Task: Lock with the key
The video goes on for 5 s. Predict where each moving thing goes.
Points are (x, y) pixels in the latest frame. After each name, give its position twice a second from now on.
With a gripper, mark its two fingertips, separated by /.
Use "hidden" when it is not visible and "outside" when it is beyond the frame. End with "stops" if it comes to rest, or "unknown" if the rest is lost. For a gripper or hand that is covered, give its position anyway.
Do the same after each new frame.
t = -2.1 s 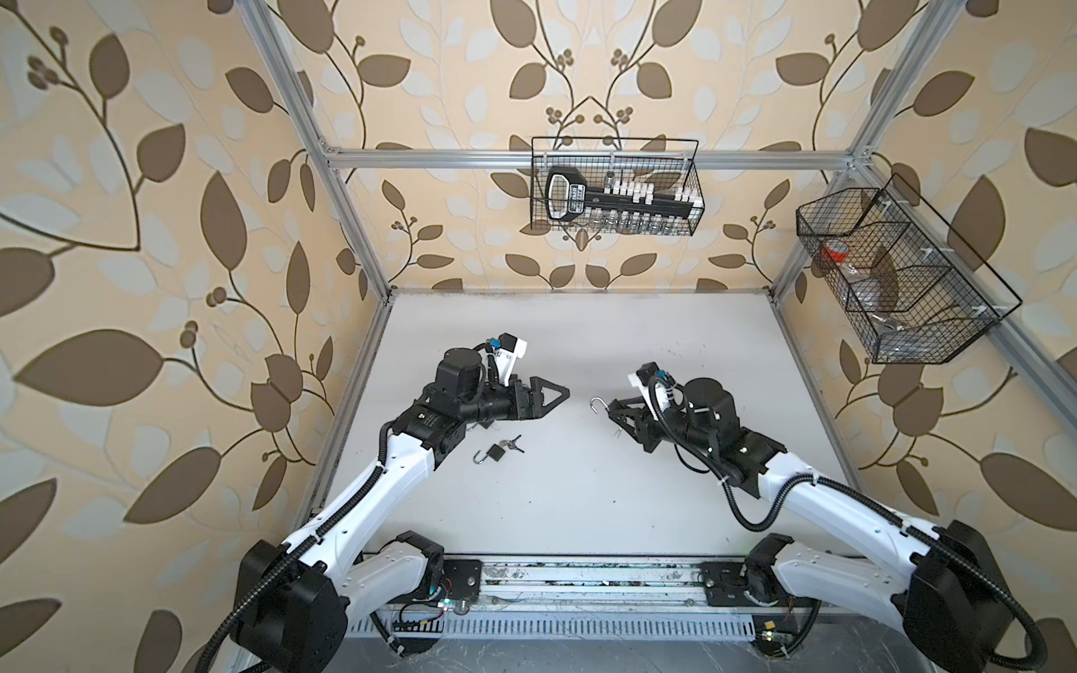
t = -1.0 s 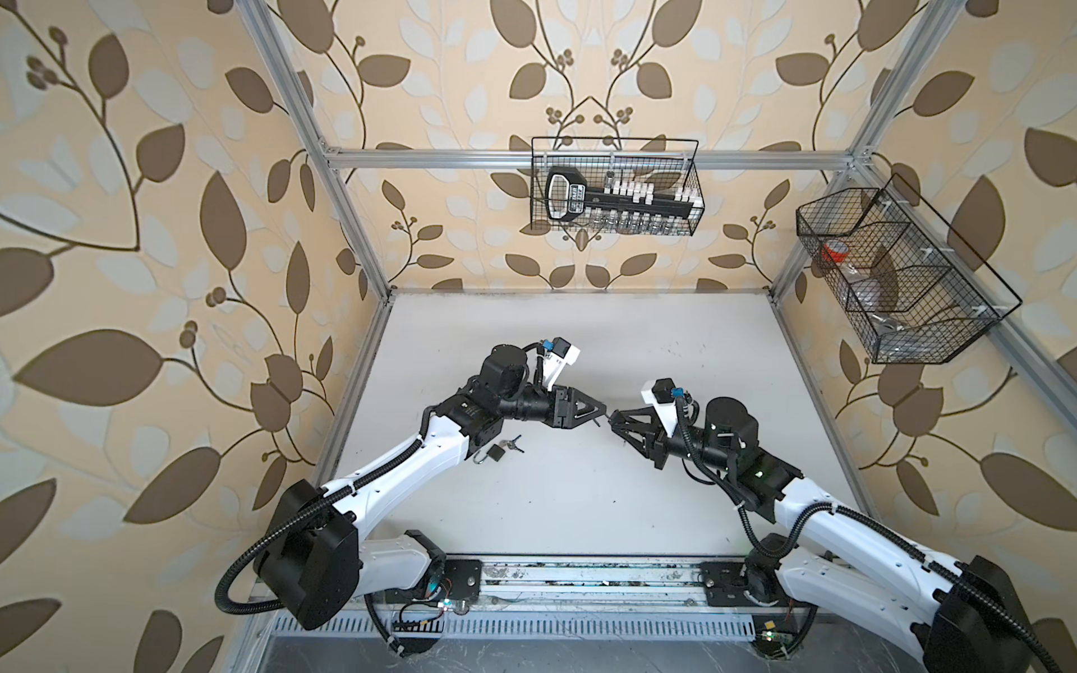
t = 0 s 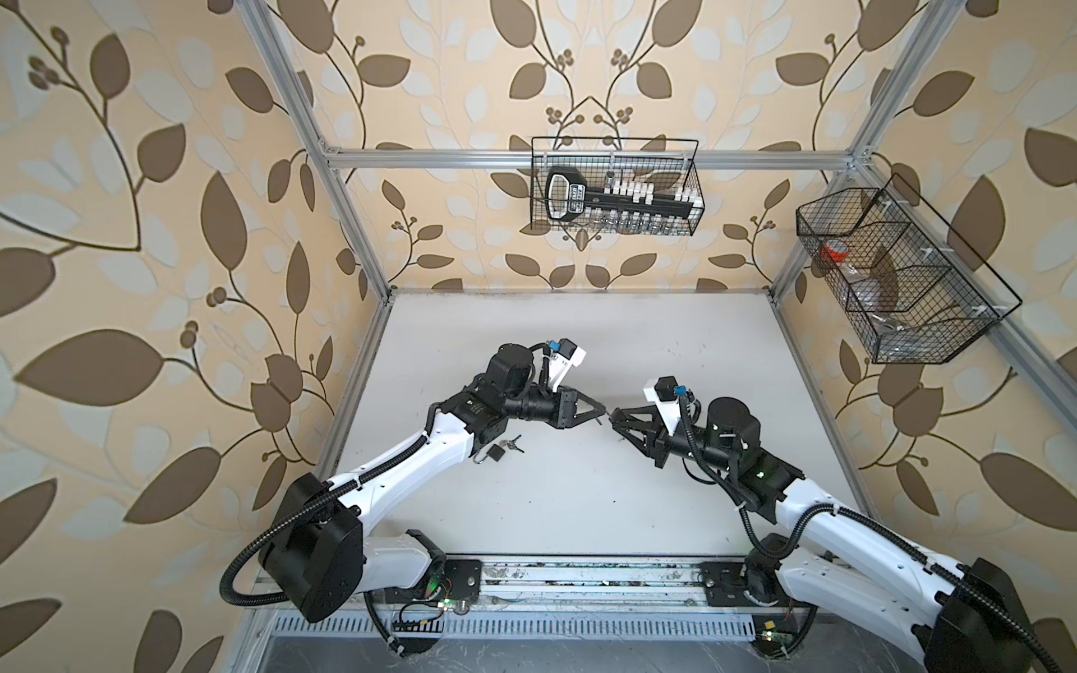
black padlock: (612, 417) (612, 405) (604, 397) (608, 389) (607, 390) (602, 387) (602, 386) (605, 387) (608, 385) (608, 379) (614, 377)
silver keys on a ring: hidden (623, 422) (616, 416) (619, 409) (619, 412) (616, 409) (618, 409) (623, 411) (626, 408) (624, 401) (629, 397)
left gripper: (606, 409)/(606, 412) (606, 395)/(606, 399) (601, 384)/(601, 387) (601, 375)/(601, 379) (601, 376)/(601, 380) (599, 374)/(599, 377) (595, 371)/(595, 376) (599, 371)/(599, 376) (602, 368)/(602, 373) (602, 364)/(602, 369) (610, 362)/(610, 367)
right gripper: (614, 412)/(611, 421) (626, 399)/(616, 419) (640, 374)/(621, 404) (618, 382)/(608, 404) (612, 385)/(605, 399) (604, 384)/(601, 392) (604, 383)/(601, 391) (609, 386)/(606, 395) (612, 385)/(609, 394) (611, 377)/(608, 387) (616, 374)/(612, 384)

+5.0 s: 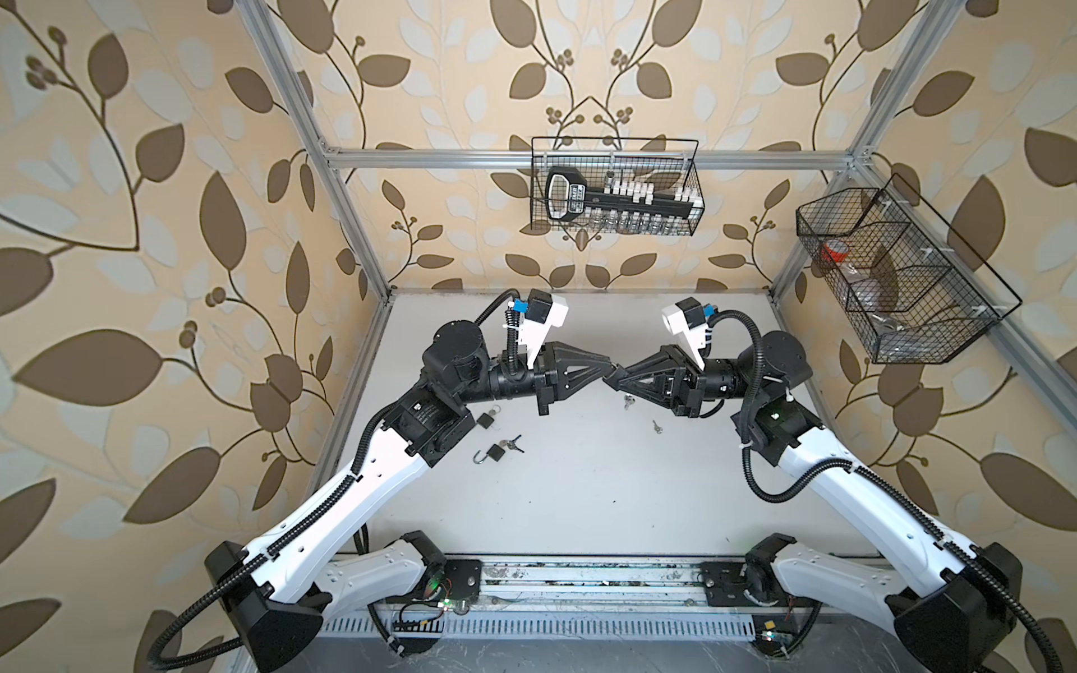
black padlock: (614, 377) (616, 380) (620, 405) (601, 388) (580, 374) (577, 372) (577, 372) (578, 372) (578, 373) (574, 377) (577, 404)
silver keys on a ring: (629, 397) (629, 400) (631, 423) (609, 408) (590, 388) (587, 385) (587, 386) (587, 389) (591, 392) (603, 398) (624, 422)
left gripper: (611, 362)/(611, 367) (612, 365)/(612, 370) (618, 390)/(618, 395) (597, 376)/(596, 381) (575, 363)/(573, 368) (572, 361)/(570, 367) (572, 360)/(570, 367) (573, 360)/(572, 367) (573, 363)/(571, 368) (571, 367)/(569, 372) (576, 394)/(572, 398)
right gripper: (616, 374)/(612, 384) (618, 377)/(614, 387) (619, 381)/(625, 402) (643, 364)/(633, 391) (616, 373)/(601, 399) (600, 375)/(586, 397) (591, 375)/(582, 390) (588, 377)/(583, 385) (591, 382)/(588, 387) (605, 395)/(602, 400) (625, 418)/(623, 423)

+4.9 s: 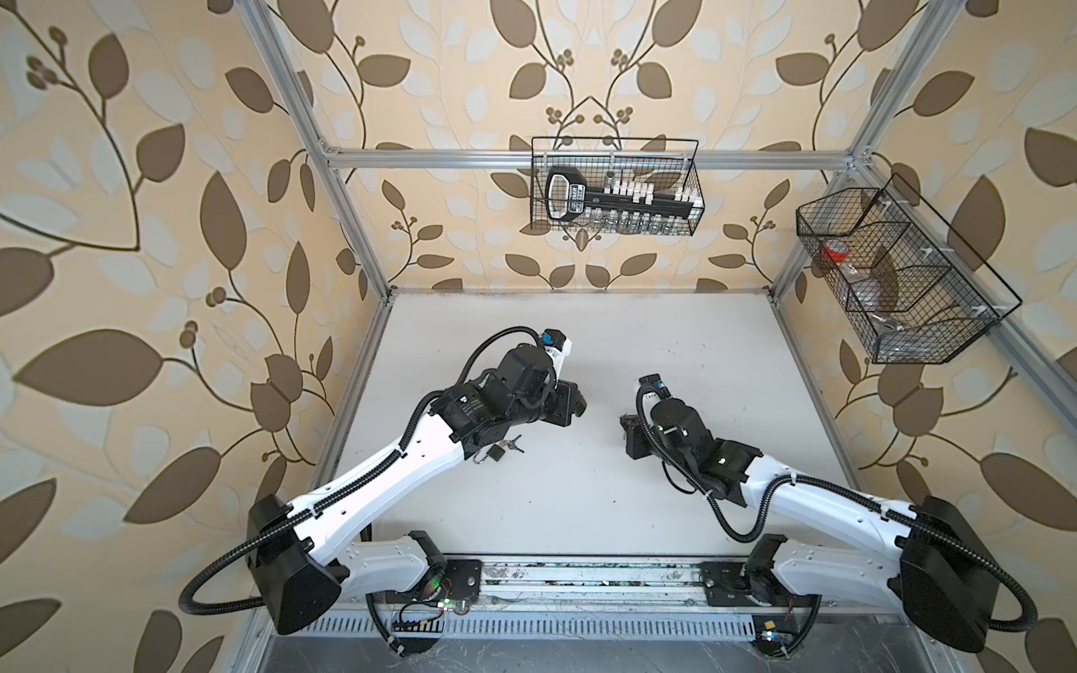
left gripper: (576, 392)/(572, 397) (577, 404)/(574, 407) (567, 402)/(564, 405) (567, 408)/(564, 411) (566, 411)/(563, 414) (565, 411)/(562, 414) (553, 409)/(550, 412) (561, 395)/(560, 400) (581, 386)/(579, 391) stops
right gripper: (623, 417)/(621, 422) (638, 421)/(636, 426) (636, 429)/(633, 434) (634, 431)/(630, 436) (635, 432)/(631, 437) (639, 426)/(634, 434) (644, 410)/(634, 422) (671, 359)/(647, 369) (624, 380)/(604, 414) (605, 382)/(583, 416) (593, 391)/(582, 406)

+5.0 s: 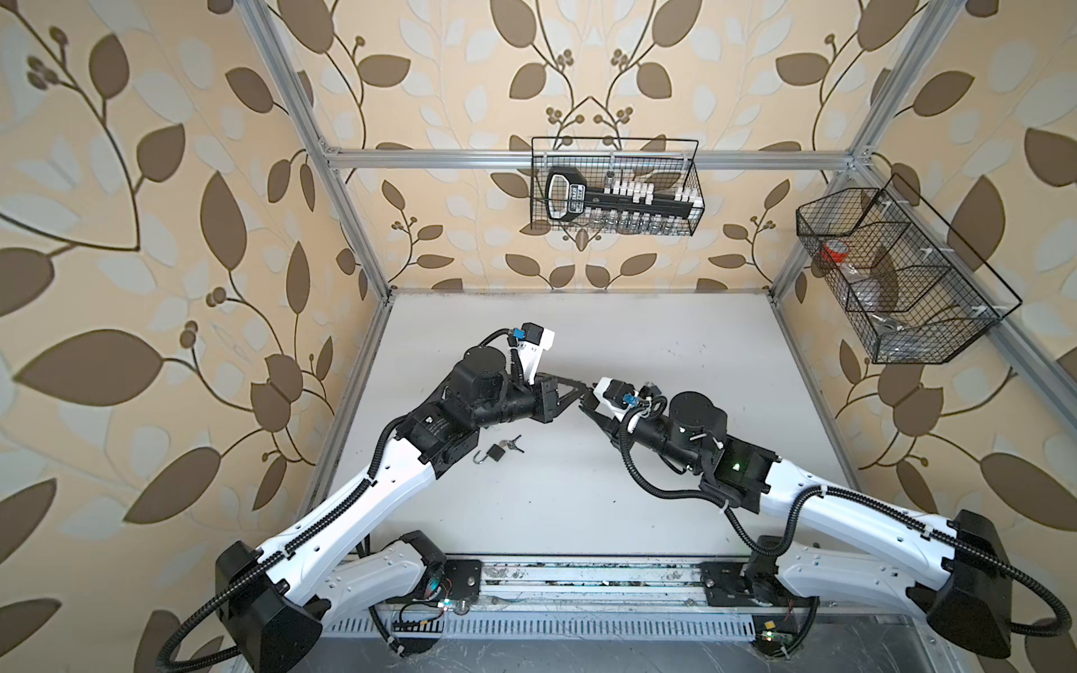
black padlock: (589, 399) (589, 400) (606, 399) (621, 395) (628, 394) (635, 392) (633, 391) (633, 392) (633, 392) (633, 392) hidden
left gripper: (587, 385)/(586, 390) (587, 387)/(586, 390) (599, 384)/(599, 387) (572, 379)/(572, 382) (569, 382)/(569, 386) (566, 386)/(566, 390) (560, 388)/(560, 392) (555, 386)/(555, 389) (547, 381)/(547, 384) (530, 370)/(531, 373) (489, 369)/(491, 373)
right gripper: (592, 392)/(582, 405) (591, 395)/(582, 405) (609, 394)/(599, 405) (626, 394)/(616, 404) (632, 391)/(624, 401) (638, 389)/(631, 398) (637, 387)/(629, 396) (637, 387)/(629, 397) (637, 375)/(627, 387) (635, 349)/(619, 363) (600, 365)/(583, 383)

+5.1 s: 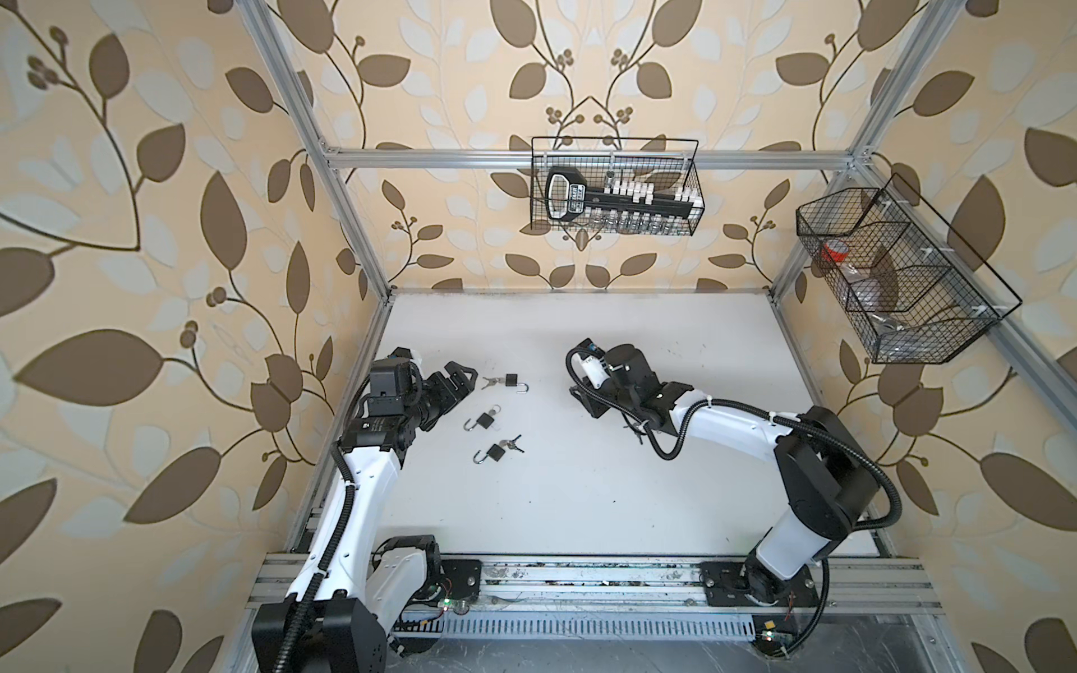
black padlock with keys: (496, 451) (496, 451) (496, 451) (496, 451) (496, 451) (496, 453) (497, 456) (509, 452) (542, 427) (594, 405) (619, 395)
left gripper: (476, 370)/(478, 374) (451, 377)/(453, 380) (442, 377)/(444, 380) (453, 373)/(455, 376) (458, 375)/(460, 378) (460, 373)/(462, 376) (461, 372)/(463, 375) (466, 371)/(468, 375) (493, 371)/(495, 375) (530, 371)/(531, 376) (558, 373)/(558, 376)
right gripper: (587, 374)/(570, 392) (538, 409)/(523, 426) (503, 436)/(497, 452) (493, 444)/(496, 460) (493, 447)/(498, 463) (493, 450)/(498, 466) (495, 454)/(499, 466) (508, 450)/(510, 462) (544, 424)/(539, 436) (594, 404)/(588, 414) (618, 393)/(614, 401)

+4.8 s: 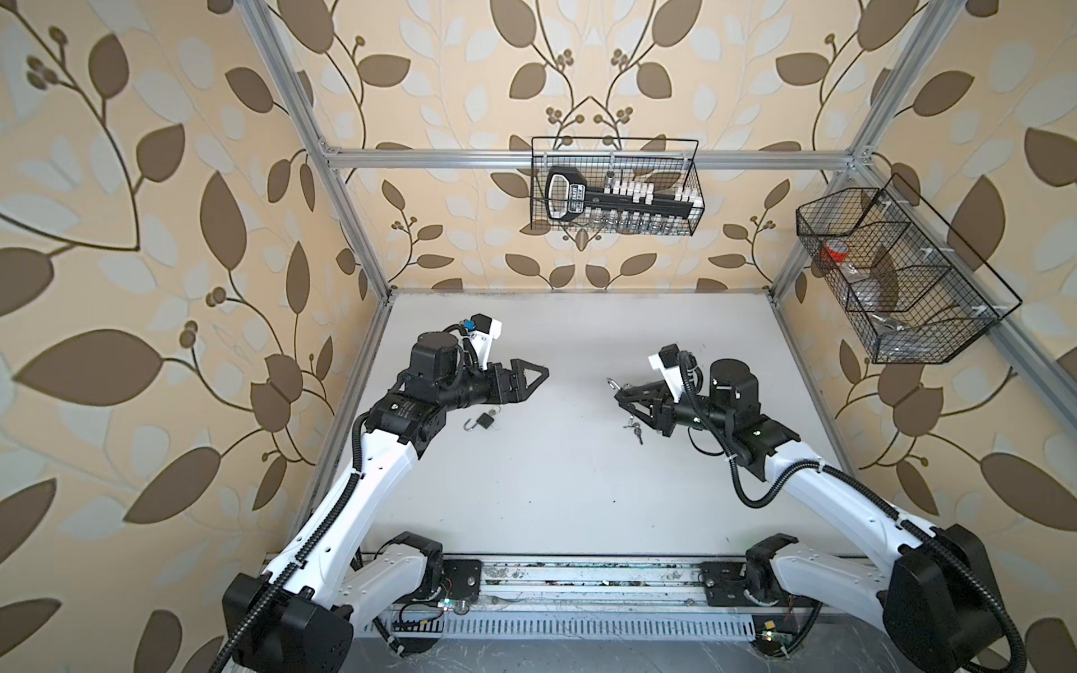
black padlock with keys: (621, 392) (615, 401) (606, 411) (604, 412) (607, 409) (606, 400) stops
left gripper: (549, 370)/(549, 374) (577, 378)/(577, 381) (599, 397)/(599, 402) (600, 398)/(599, 403) (596, 396)/(596, 401) (596, 391)/(596, 396) (597, 383)/(597, 387) stops

